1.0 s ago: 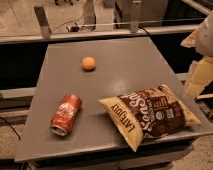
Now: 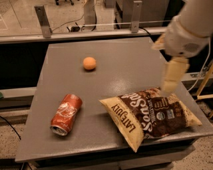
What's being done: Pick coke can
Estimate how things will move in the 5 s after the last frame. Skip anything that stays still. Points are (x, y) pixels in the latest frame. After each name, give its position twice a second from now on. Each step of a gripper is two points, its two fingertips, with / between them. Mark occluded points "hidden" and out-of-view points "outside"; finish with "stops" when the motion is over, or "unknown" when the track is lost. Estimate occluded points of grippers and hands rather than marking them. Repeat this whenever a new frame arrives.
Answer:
red coke can: (66, 115) (66, 114) (65, 114) (65, 114) (65, 114) (65, 114) (65, 114) (65, 114) (65, 114) (65, 113) (64, 108)
robot gripper: (152, 48)/(165, 96) (110, 43)/(131, 87) (86, 41)/(112, 86) (69, 46)/(100, 90) (60, 60)/(96, 96) (53, 75)/(95, 102) (47, 84)/(95, 106) (36, 96)/(89, 113) (26, 108)/(84, 121) (33, 111)/(80, 122) (42, 109)/(76, 117)

